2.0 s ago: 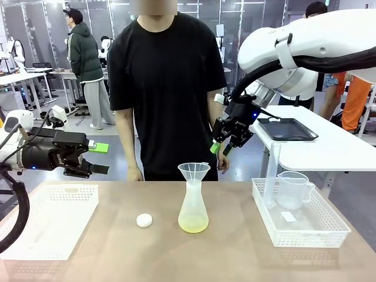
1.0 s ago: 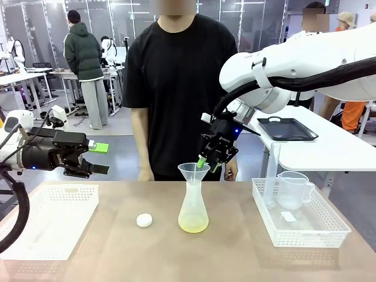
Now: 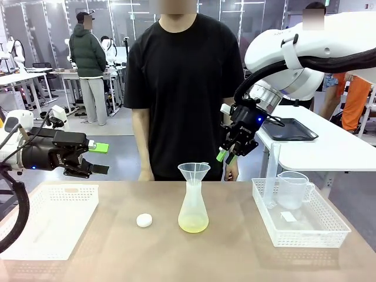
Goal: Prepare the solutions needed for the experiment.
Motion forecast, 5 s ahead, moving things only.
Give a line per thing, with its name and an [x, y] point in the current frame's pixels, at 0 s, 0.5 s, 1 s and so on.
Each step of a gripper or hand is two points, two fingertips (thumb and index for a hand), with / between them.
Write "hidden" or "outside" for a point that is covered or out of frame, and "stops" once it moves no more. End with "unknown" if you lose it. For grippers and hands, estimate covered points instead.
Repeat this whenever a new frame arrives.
clear plastic funnel: [194, 175] [194, 175] [194, 175] [194, 175] [196, 173] [195, 173] [194, 173] [193, 173] [195, 169] [200, 157] [205, 145]
robot's right gripper: [226, 165]/[219, 161] [226, 166]/[218, 163] [221, 169]/[213, 166] [218, 171]/[210, 168] [214, 172]/[206, 168] [210, 171]/[202, 168] [208, 176]/[201, 174] [203, 176]/[202, 175] [203, 174]/[202, 174] [206, 162]/[205, 162] [211, 144]/[210, 144]

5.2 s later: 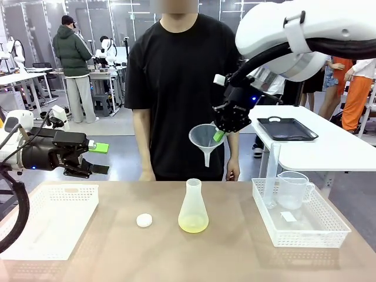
clear plastic funnel: [207, 140] [248, 146] [259, 149] [278, 168] [287, 183] [292, 196] [295, 203] [295, 208] stops
conical flask with yellow liquid: [193, 209] [193, 209] [193, 209] [193, 209] [192, 203] [189, 195] [185, 194] [178, 198] [176, 202] [175, 203] [175, 196]
white screw cap: [144, 220] [144, 220] [144, 220] [144, 220] [144, 220] [144, 220] [144, 220] [144, 220] [144, 220] [152, 194] [167, 171]
hand on the left: [155, 184]/[150, 190] [155, 184]/[150, 190] [161, 169]/[158, 174] [187, 174]/[176, 186] [189, 171]/[182, 186] [184, 165]/[185, 181] [180, 165]/[183, 181] [176, 169]/[178, 186] [158, 192]/[156, 205] [157, 183]/[151, 194] [167, 166]/[167, 172]
hand on the right: [227, 179]/[231, 182] [227, 179]/[231, 182] [228, 179]/[232, 182] [234, 178]/[238, 182] [233, 177]/[236, 181] [231, 176]/[233, 180] [229, 175]/[231, 179] [229, 175]/[230, 179] [209, 170]/[211, 177] [187, 173]/[184, 187] [180, 170]/[172, 187]
robot's right gripper: [218, 141]/[217, 141] [262, 144]/[261, 144] [274, 151]/[273, 150] [293, 168]/[292, 167] [309, 189]/[307, 189] [310, 198]/[309, 197] [311, 203]/[302, 198] [313, 206]/[297, 197] [314, 206]/[297, 197] [314, 206]/[297, 197] [311, 203]/[294, 193]

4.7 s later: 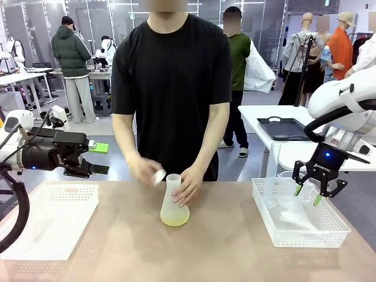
conical flask with yellow liquid: [175, 203] [175, 191] [177, 189] [175, 189] [170, 198] [167, 211] stops
white screw cap: [158, 177] [173, 167] [174, 165] [173, 165] [168, 173] [165, 185] stops
hand on the left: [162, 169]/[155, 181] [170, 164]/[175, 166] [169, 162]/[172, 163] [168, 161]/[171, 165] [168, 167]/[167, 178] [168, 179]/[158, 192] [163, 179]/[154, 189] [164, 178]/[159, 183] [180, 176]/[176, 182] [221, 174]/[220, 180] [287, 204]/[296, 216]
hand on the right: [179, 177]/[173, 194] [180, 166]/[172, 182] [181, 164]/[173, 179] [181, 163]/[173, 178] [184, 159]/[180, 170] [208, 162]/[210, 167] [221, 170]/[223, 174] [220, 167]/[221, 171] [222, 162]/[223, 167] [237, 162]/[240, 167] [261, 171]/[267, 175]
robot's left gripper: [108, 151]/[109, 169] [108, 151]/[109, 169] [108, 151]/[109, 169] [108, 151]/[109, 169] [108, 151]/[109, 169] [108, 151]/[109, 169] [108, 151]/[109, 169] [106, 151]/[107, 165] [101, 156]/[104, 152] [103, 157]/[105, 153] [111, 155]/[114, 148]
robot's right gripper: [314, 206]/[297, 197] [297, 190]/[281, 179] [259, 157]/[250, 142] [258, 147]/[255, 129] [263, 147]/[261, 128] stops

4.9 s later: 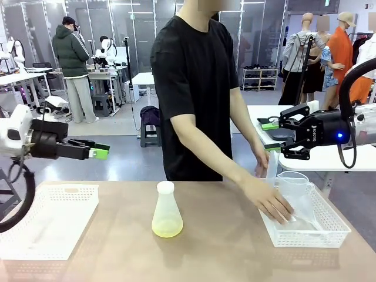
clear plastic funnel: [300, 208] [299, 207] [288, 153] [288, 137] [287, 122] stops
white perforated basket: [299, 213] [297, 212] [284, 157] [284, 140] [284, 123] [287, 125] stops
clear graduated cylinder: [271, 176] [270, 175] [267, 129] [270, 117] [273, 105] [275, 109] stops
clear measuring jug: [293, 190] [292, 189] [283, 141] [284, 127] [284, 114] [286, 117] stops
hand on the left: [284, 200]/[293, 212] [300, 222]/[306, 233] [284, 161]/[281, 170] [283, 140]/[283, 148] [282, 118]/[285, 125] [286, 123]/[289, 131] [288, 133]/[291, 138] [287, 138]/[291, 143] [285, 139]/[289, 143] [284, 140]/[286, 146] [282, 142]/[282, 149]
hand on the right: [259, 170]/[264, 175] [268, 173]/[278, 175] [263, 132]/[270, 135] [266, 120]/[272, 122] [270, 107]/[275, 110] [273, 111]/[278, 112] outside outside outside outside outside
robot's left gripper: [106, 156]/[108, 150] [128, 161]/[135, 147] [130, 164]/[138, 149] [138, 170]/[144, 155] [157, 177]/[160, 163] [160, 190]/[163, 176] [160, 189]/[163, 175] [161, 201]/[165, 188] [164, 207]/[169, 194] [170, 207]/[174, 193] [174, 204]/[177, 195]

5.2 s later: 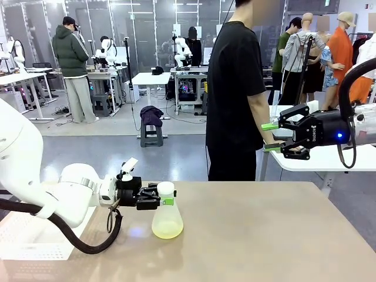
conical flask with yellow liquid: [167, 213] [164, 212] [163, 208] [157, 195] [122, 170] [67, 171] [43, 184] [44, 189] [46, 197] [51, 210] [51, 211]
white screw cap: [166, 188] [161, 186] [161, 182] [154, 169] [118, 144] [58, 145] [33, 158] [35, 164] [39, 173] [43, 185] [43, 186]
hand on the left: [282, 142]/[282, 149] [283, 142]/[285, 149] [284, 142]/[288, 149] [284, 142]/[291, 149] [284, 142]/[291, 149] [285, 142]/[292, 149] [286, 142]/[296, 149] stops
robot's left gripper: [175, 202]/[177, 196] [178, 197]/[178, 195] [178, 196]/[179, 193] [176, 181]/[177, 177] [141, 153]/[142, 149] [79, 151]/[79, 148] [55, 166]/[54, 163] [56, 167]/[55, 163] [60, 179]/[60, 175] [63, 190]/[63, 186] [63, 194]/[63, 187]

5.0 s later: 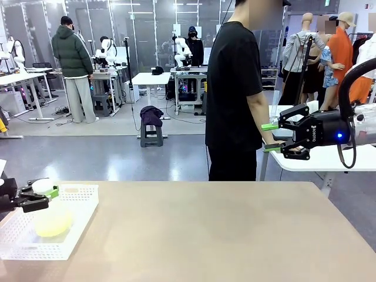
hand on the left: [287, 143]/[298, 149] [287, 143]/[298, 149] [287, 143]/[298, 149] [287, 143]/[298, 149] [287, 143]/[298, 149] [287, 143]/[298, 149] [287, 143]/[298, 149] [284, 141]/[291, 147] [285, 136]/[289, 142] [286, 132]/[287, 137] [284, 127]/[287, 134]
robot's left gripper: [63, 194]/[63, 187] [56, 199]/[58, 186] [51, 205]/[54, 188] [50, 209]/[54, 192] [50, 209]/[54, 192] [50, 209]/[54, 192] [32, 213]/[37, 195] [1, 199]/[5, 182] outside/[1, 141] [35, 120]/[55, 134] [60, 120]/[77, 146]

